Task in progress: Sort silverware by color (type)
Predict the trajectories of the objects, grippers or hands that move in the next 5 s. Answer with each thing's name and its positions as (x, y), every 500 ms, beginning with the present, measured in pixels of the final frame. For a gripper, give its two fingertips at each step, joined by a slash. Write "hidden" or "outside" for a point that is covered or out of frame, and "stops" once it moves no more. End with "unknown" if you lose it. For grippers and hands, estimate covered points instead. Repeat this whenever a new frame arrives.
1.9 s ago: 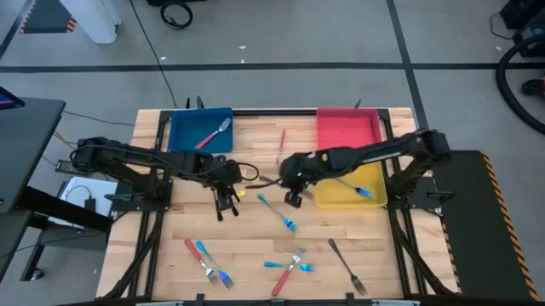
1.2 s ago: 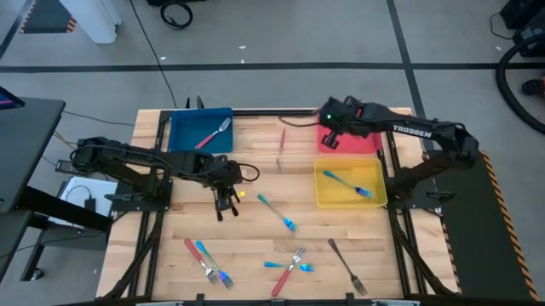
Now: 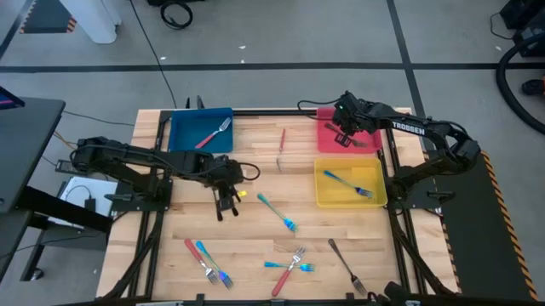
iridescent fork with purple head: (215, 264) (215, 264) (215, 264) (215, 264) (215, 264) (215, 262) (217, 260) (218, 255) (229, 224) (245, 194) (264, 176)
robot's left gripper: (236, 185)/(237, 193) (226, 207)/(225, 215) (219, 230)/(217, 239) (216, 248)/(214, 257) (213, 260)/(211, 269) (215, 259)/(213, 267) (217, 254)/(216, 260) (219, 254)/(219, 254) (228, 223)/(228, 223) (243, 193)/(243, 193) (267, 173)/(268, 173)
robot's right gripper: (344, 127)/(347, 123) (343, 128)/(346, 125) (329, 135)/(331, 132) (318, 154)/(320, 150) (316, 162)/(317, 158) (315, 164)/(317, 160) (315, 164)/(317, 160) (315, 164)/(317, 161) (309, 175)/(310, 171) (302, 185)/(303, 180) (299, 184)/(301, 179)

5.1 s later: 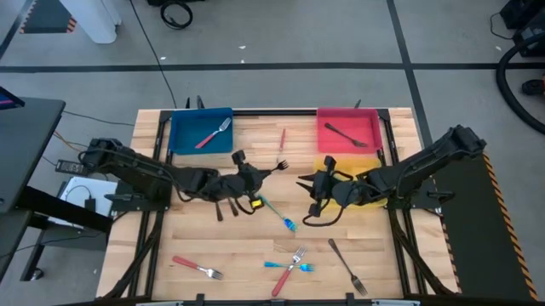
iridescent fork with purple head: (267, 173) (276, 170) (278, 168) (278, 168) hidden hidden hidden hidden (351, 189) stops
robot's left gripper: (270, 171)/(270, 171) (282, 165)/(283, 166) (288, 165)/(288, 166) (288, 165)/(288, 165) (286, 164)/(288, 171) (267, 177)/(268, 185) (245, 182)/(247, 189) (239, 181)/(240, 188) (237, 175)/(239, 182) (264, 184)/(264, 192) (276, 193)/(275, 200)
robot's right gripper: (297, 183)/(298, 178) (289, 171)/(291, 166) (286, 162)/(289, 158) (285, 163)/(285, 162) (295, 160)/(295, 160) (319, 174)/(320, 173) (347, 185)/(347, 184) (346, 185)/(348, 183) (343, 174)/(345, 170) (337, 167)/(339, 164) (336, 164)/(338, 161)

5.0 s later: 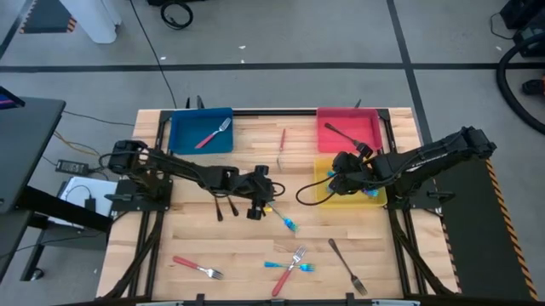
black fork: (226, 192) (226, 192) (226, 192) (226, 192) (226, 192) (227, 191) (231, 185) (235, 178) (240, 171) (249, 157) (258, 144)
robot's left gripper: (276, 193)/(275, 200) (280, 192)/(278, 201) (262, 194)/(260, 202) (242, 187)/(240, 195) (228, 187)/(224, 195) (230, 192)/(225, 199) (230, 189)/(226, 195) (230, 191)/(230, 191) (239, 178)/(239, 178) (250, 159)/(250, 159) (264, 149)/(264, 149)
robot's right gripper: (336, 164)/(338, 161) (335, 164)/(338, 161) (335, 164)/(338, 161) (333, 166)/(336, 162) (333, 166)/(335, 163) (332, 166)/(335, 163) (332, 166)/(335, 163) (332, 166)/(335, 163) (331, 162)/(334, 159) (334, 148)/(338, 145) (332, 147)/(335, 144)

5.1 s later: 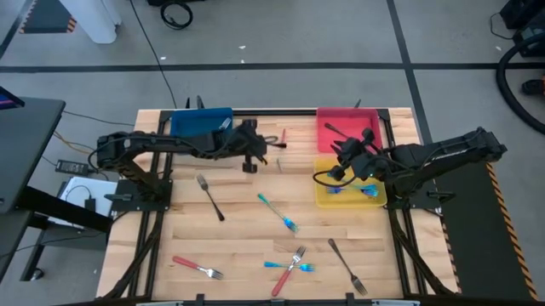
black fork: (260, 141) (256, 116) (256, 116) (257, 110) (258, 106) (260, 102) (265, 108) (269, 112) (270, 113) (291, 114) hidden
robot's left gripper: (266, 143)/(266, 143) (265, 115)/(265, 115) (264, 115)/(264, 115) (262, 107)/(262, 107) (262, 102)/(262, 102) (266, 98)/(266, 98) (273, 104)/(273, 104) (278, 111)/(278, 111) (278, 112)/(278, 112) (275, 116)/(277, 120) (275, 133)/(276, 140)
robot's right gripper: (331, 146)/(334, 142) (328, 124)/(331, 120) (321, 117)/(325, 113) (315, 111)/(321, 104) (309, 109)/(314, 102) (290, 107)/(295, 100) (281, 105)/(286, 98) (277, 107)/(281, 100) (278, 106)/(279, 105) (289, 104)/(289, 103) (321, 117)/(321, 117)

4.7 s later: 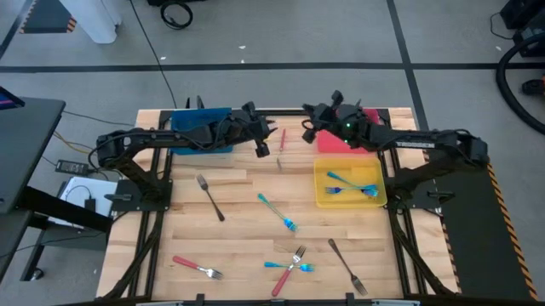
black fork: (305, 114) hidden hidden hidden hidden hidden (348, 131) stops
robot's left gripper: (275, 122)/(277, 128) (275, 141)/(276, 147) (277, 160)/(279, 166) (279, 169)/(281, 176) (280, 190)/(282, 196) (287, 215)/(289, 220) (286, 222)/(287, 228) (285, 221)/(286, 227) (286, 221)/(287, 227) (291, 218)/(291, 224) (293, 199)/(294, 205)
robot's right gripper: (302, 107)/(303, 106) (329, 122)/(330, 122) (333, 129)/(334, 127) (337, 126)/(339, 121) (335, 124)/(338, 119) (333, 132)/(336, 127) (321, 178)/(322, 174) (315, 221)/(315, 217) (311, 242)/(312, 238) (307, 248)/(308, 245) (305, 248)/(307, 245)

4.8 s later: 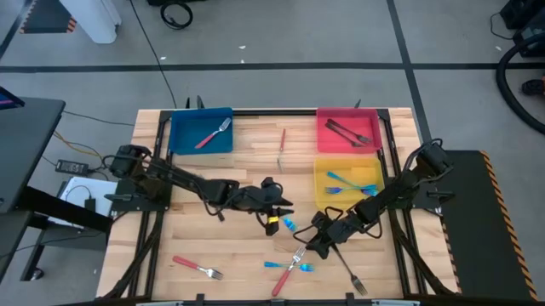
pink-handled fork: (289, 271) (288, 272) (287, 272) (287, 272) (285, 271) (286, 260) (290, 235) (294, 210) (293, 201) (289, 200) (287, 199)
robot's left gripper: (293, 205)/(294, 211) (293, 195)/(294, 201) (293, 192)/(294, 198) (293, 194)/(294, 200) (292, 194)/(293, 200) (290, 192)/(291, 198) (289, 189)/(290, 195) (289, 196)/(290, 202) (288, 197)/(289, 202) stops
robot's right gripper: (306, 249)/(308, 246) (304, 247)/(306, 244) (301, 251)/(302, 247) (298, 251)/(300, 247) (298, 246)/(298, 246) (300, 237)/(300, 237) (309, 215)/(309, 215) (315, 193)/(315, 193) (313, 184)/(313, 184) (309, 185)/(309, 185) (306, 179)/(306, 179)

